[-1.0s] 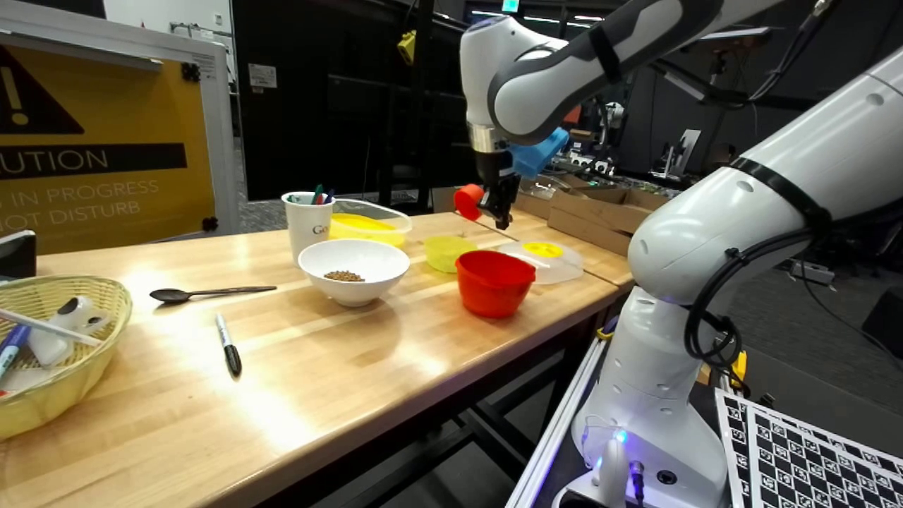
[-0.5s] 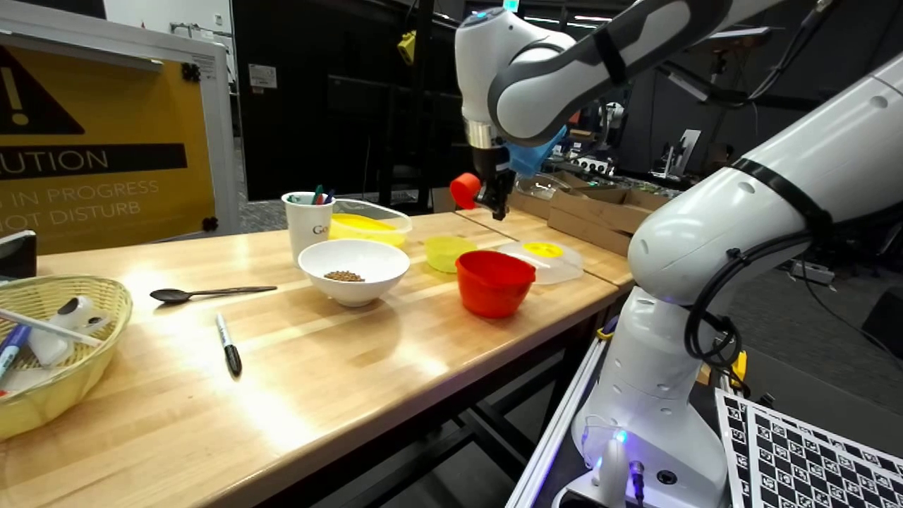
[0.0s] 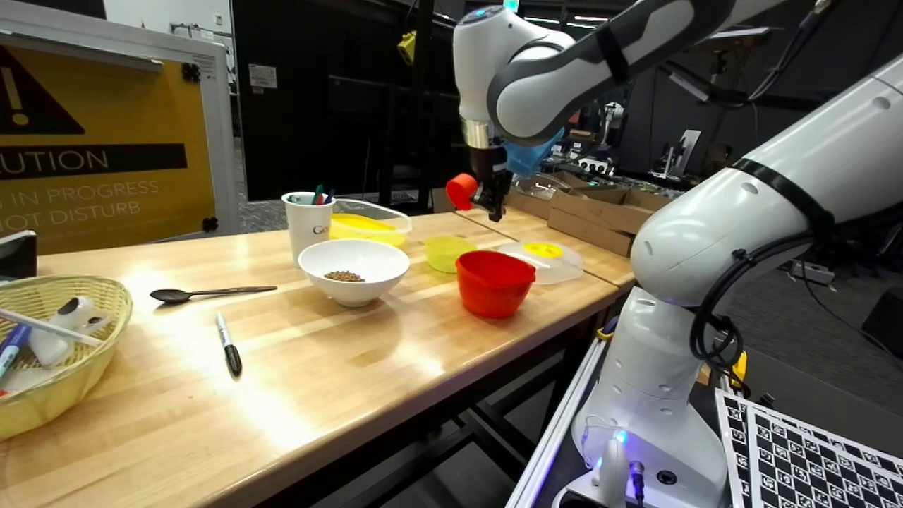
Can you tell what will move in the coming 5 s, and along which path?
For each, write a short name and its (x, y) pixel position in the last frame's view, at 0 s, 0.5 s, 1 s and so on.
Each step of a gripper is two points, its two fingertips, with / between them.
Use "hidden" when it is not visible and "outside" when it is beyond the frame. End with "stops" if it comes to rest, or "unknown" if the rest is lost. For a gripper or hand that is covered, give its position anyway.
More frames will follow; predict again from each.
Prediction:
red measuring cup with grey handle: (467, 193) (459, 212) (446, 217) (441, 222) (437, 227) (424, 230) (397, 226) (383, 230) (373, 250) (365, 274) (364, 275)
gripper: (495, 217)/(494, 219) (487, 235)/(486, 236) (479, 236)/(478, 236) (488, 239)/(488, 238) (489, 238)/(490, 238) (482, 243)/(482, 243) (452, 239)/(452, 239) (436, 242)/(436, 242) (422, 255)/(422, 256) (419, 259)/(417, 261) (419, 247)/(411, 251)

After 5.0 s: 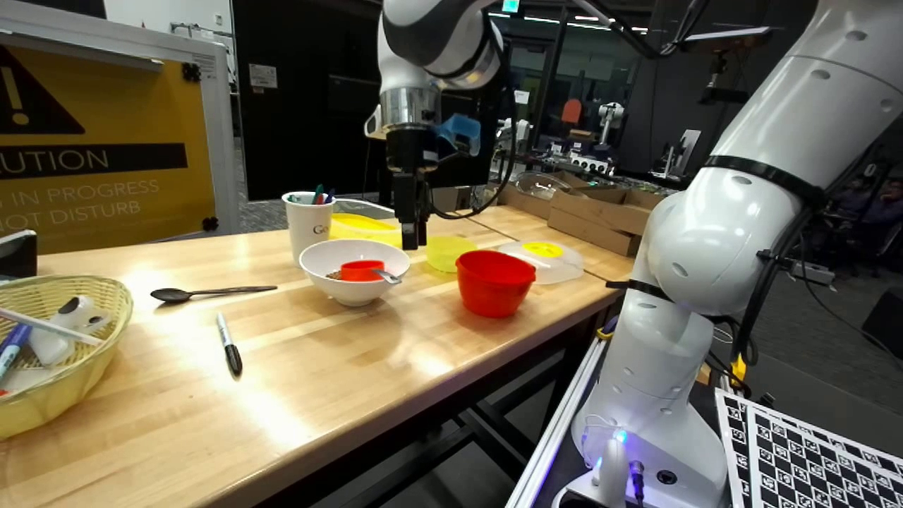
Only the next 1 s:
gripper: (419, 247)/(411, 251) (453, 227)/(444, 230) (463, 221)/(455, 224)

